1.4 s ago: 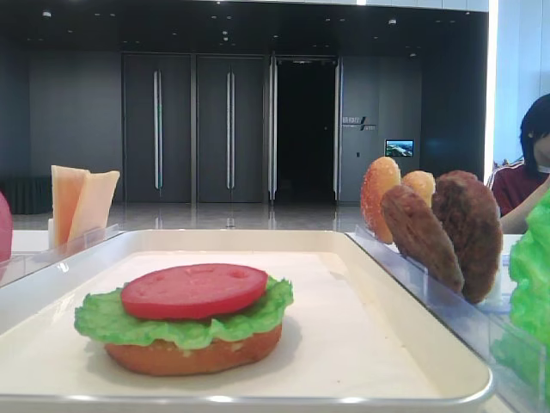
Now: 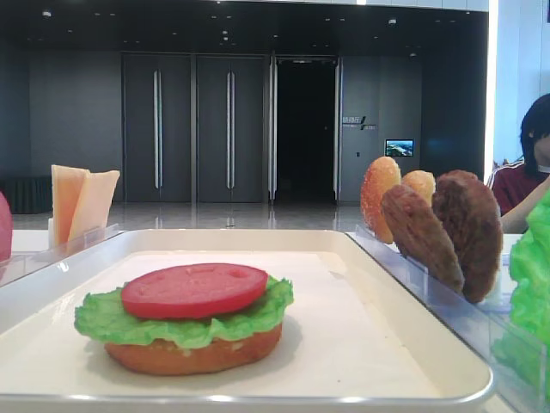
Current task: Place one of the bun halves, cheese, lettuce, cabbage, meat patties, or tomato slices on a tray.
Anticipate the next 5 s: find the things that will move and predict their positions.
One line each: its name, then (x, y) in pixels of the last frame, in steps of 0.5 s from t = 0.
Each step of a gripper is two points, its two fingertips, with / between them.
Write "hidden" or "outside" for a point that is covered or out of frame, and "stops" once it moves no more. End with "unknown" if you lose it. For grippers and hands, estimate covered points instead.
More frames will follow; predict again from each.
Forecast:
brown meat patty: (422, 241) (422, 241) (422, 241) (422, 241) (422, 241) (422, 241) (422, 241) (425, 240) (436, 238) (421, 188) (391, 107)
black robot gripper: outside (465, 58)/(511, 62) (412, 96)/(470, 102) (392, 118)/(454, 125) (382, 143)/(442, 148) (373, 167)/(431, 171) (370, 194)/(428, 197) (378, 220)/(434, 220) (410, 219)/(446, 217) (399, 169)/(432, 169) (371, 86)/(407, 90)

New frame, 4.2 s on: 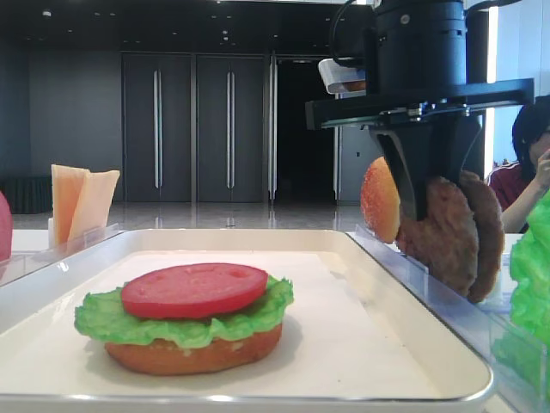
brown meat patty: (439, 237) (409, 156) (379, 74) (316, 85) (244, 126) (172, 167) (176, 199) (182, 227) (182, 233) (164, 223) (160, 225)
black robot gripper: (416, 219)/(447, 216) (388, 136)/(422, 137) (360, 53)/(397, 58) (306, 60)/(340, 72) (244, 95)/(274, 115) (181, 129)/(207, 157) (184, 160)/(216, 183) (190, 189)/(228, 206) (192, 197)/(228, 215) (176, 187)/(205, 212) (171, 187)/(198, 214)

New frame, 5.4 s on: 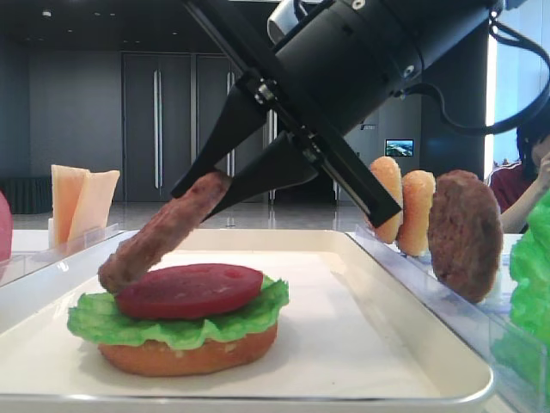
brown meat patty: (164, 232) (175, 245) (190, 262) (195, 278) stops
black robot gripper: (174, 194)/(204, 219) (173, 190)/(231, 232) (168, 176)/(268, 251) (217, 122)/(320, 183) (312, 41)/(413, 74) (441, 50)/(529, 62) (547, 62)/(548, 73) outside outside outside outside

